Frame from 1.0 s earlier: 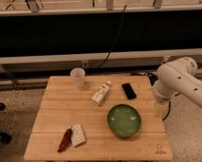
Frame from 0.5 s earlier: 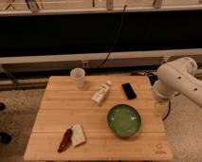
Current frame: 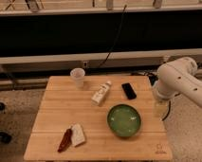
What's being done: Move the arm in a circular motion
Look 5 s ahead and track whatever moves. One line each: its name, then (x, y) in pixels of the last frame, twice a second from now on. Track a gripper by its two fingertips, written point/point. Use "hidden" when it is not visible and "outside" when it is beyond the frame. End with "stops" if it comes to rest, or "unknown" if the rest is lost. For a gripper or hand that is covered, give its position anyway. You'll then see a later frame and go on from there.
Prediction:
robot's right gripper: (156, 116)/(150, 94) (156, 116)/(150, 94) (150, 109)/(144, 88) (143, 105)/(137, 85) (136, 102)/(129, 82) (130, 99)/(121, 80) (122, 99)/(113, 80) (118, 99)/(109, 81) (114, 100)/(104, 83) (111, 102)/(100, 85) (106, 106)/(93, 89)

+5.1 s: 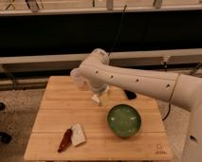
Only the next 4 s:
robot's right gripper: (105, 107)/(92, 90) (104, 107)/(91, 90) (102, 111)/(88, 94) (101, 115)/(88, 97) (108, 116)/(95, 97) (114, 120)/(102, 100) (124, 122)/(111, 102) (132, 117)/(120, 97) (130, 110)/(119, 91)

